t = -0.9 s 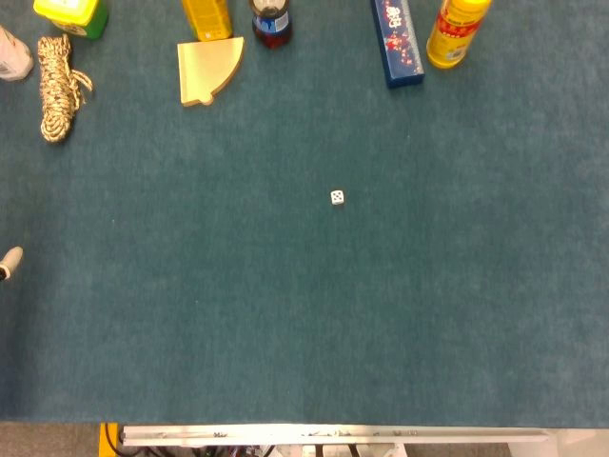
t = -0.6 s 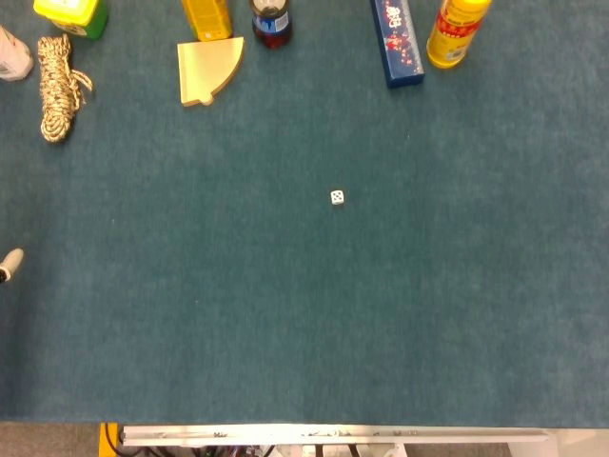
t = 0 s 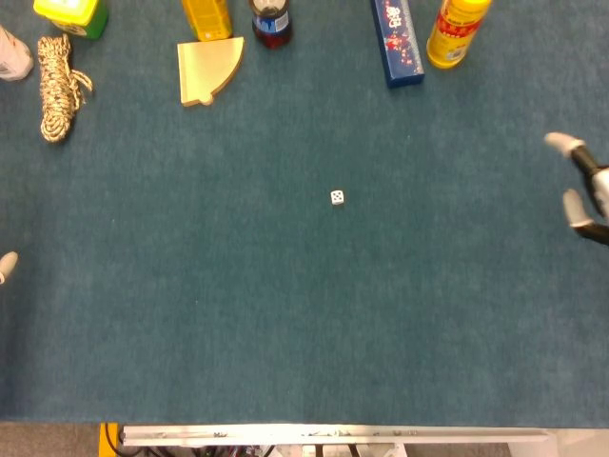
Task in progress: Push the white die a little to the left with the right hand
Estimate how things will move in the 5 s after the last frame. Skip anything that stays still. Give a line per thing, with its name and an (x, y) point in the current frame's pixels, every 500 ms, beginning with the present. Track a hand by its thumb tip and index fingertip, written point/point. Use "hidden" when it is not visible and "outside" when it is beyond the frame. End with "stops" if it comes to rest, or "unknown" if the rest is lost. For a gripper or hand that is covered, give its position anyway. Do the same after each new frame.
white die: (337, 197) (337, 197) (337, 197) (337, 197) (336, 197) (330, 199) (325, 199) (324, 199) (312, 200) (306, 199) (306, 199)
left robot hand: (14, 254)/(0, 209) (14, 254)/(0, 209) (15, 254)/(0, 209) (12, 256)/(0, 211) (8, 257)/(0, 212) (4, 256)/(0, 212) (3, 256)/(0, 212) (1, 260)/(0, 216) outside outside outside
right robot hand: (570, 192)/(547, 138) (495, 189)/(453, 151) (429, 200)/(386, 169) (403, 211)/(367, 186) (383, 213)/(351, 194) (370, 215)/(338, 195) (370, 217)/(336, 196) (367, 219)/(335, 198) (352, 219)/(320, 199) (369, 206)/(334, 179) (528, 176)/(514, 116)

